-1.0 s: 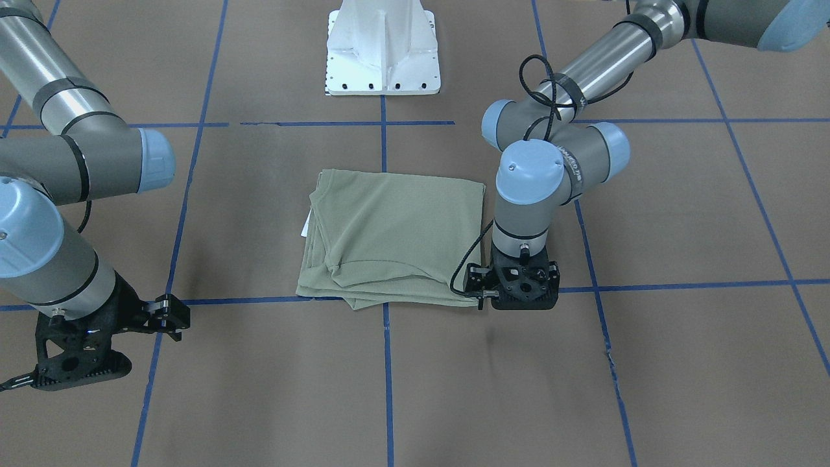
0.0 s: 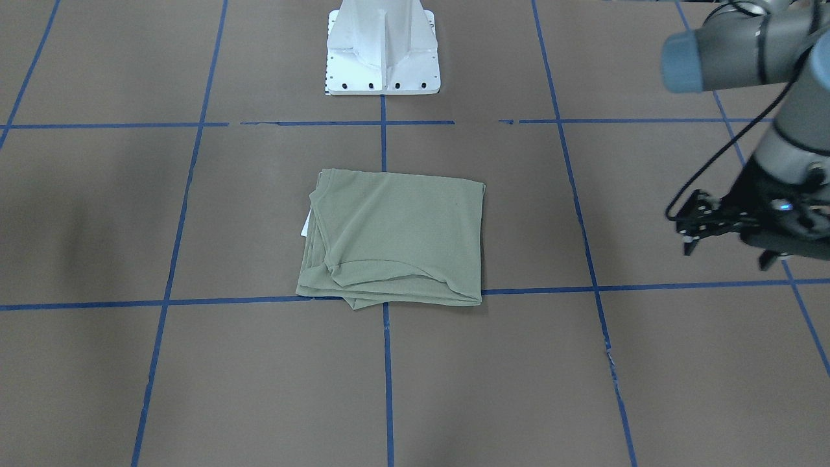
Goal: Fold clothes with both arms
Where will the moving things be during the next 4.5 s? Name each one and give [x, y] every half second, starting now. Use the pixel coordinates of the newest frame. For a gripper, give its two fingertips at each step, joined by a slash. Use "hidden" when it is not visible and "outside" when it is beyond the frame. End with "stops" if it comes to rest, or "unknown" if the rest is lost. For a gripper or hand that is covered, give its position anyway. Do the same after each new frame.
robot's left gripper: [760, 266]/[690, 252] outside outside outside outside stops

